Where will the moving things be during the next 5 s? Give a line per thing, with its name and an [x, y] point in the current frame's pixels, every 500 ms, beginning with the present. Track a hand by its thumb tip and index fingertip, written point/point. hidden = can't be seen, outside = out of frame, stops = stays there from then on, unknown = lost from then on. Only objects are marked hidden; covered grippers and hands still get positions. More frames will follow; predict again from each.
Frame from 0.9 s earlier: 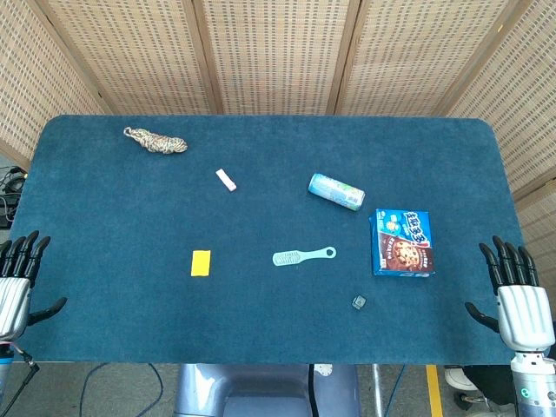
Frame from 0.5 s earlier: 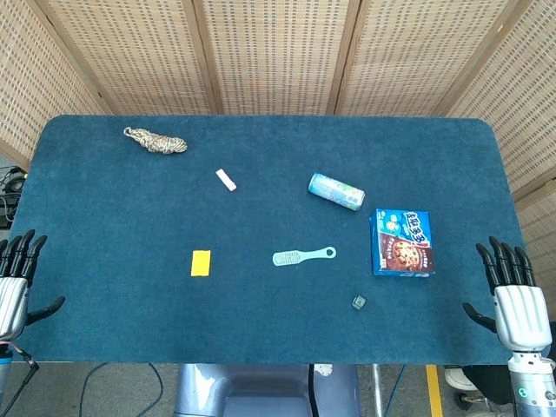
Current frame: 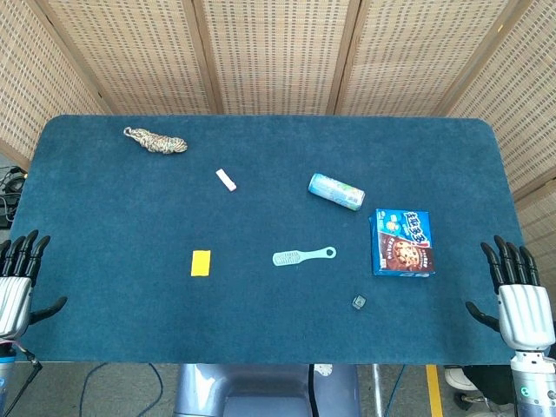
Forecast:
left robot hand: [66, 298]/[49, 236] [88, 300]/[76, 238] [146, 289]/[150, 230] [184, 280]/[195, 231] [194, 279]/[205, 232] [200, 279]/[211, 232] [202, 275]/[212, 231] [202, 266]/[214, 229] [202, 266]/[213, 233] [201, 275]/[210, 242] [200, 278]/[208, 246]
right robot hand: [467, 302]/[481, 243] [469, 304]/[484, 243] [473, 301]/[490, 242] [475, 301]/[495, 241] [476, 300]/[498, 240] [478, 300]/[500, 240] [477, 301]/[499, 240] stops

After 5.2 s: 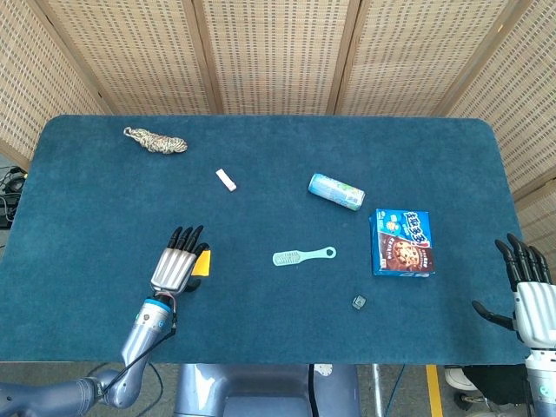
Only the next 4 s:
yellow tape piece: [201, 263] [201, 263] [202, 262] [202, 261] [202, 261] [202, 260] [202, 259] [201, 256] [201, 249]
left robot hand: [200, 280]/[208, 246] [201, 276]/[206, 245] [201, 270]/[208, 247] [201, 269]/[206, 255] [200, 269]/[203, 264] [200, 268]/[201, 265] [199, 266]/[201, 264] [198, 260]/[200, 258] [195, 246]/[198, 242]

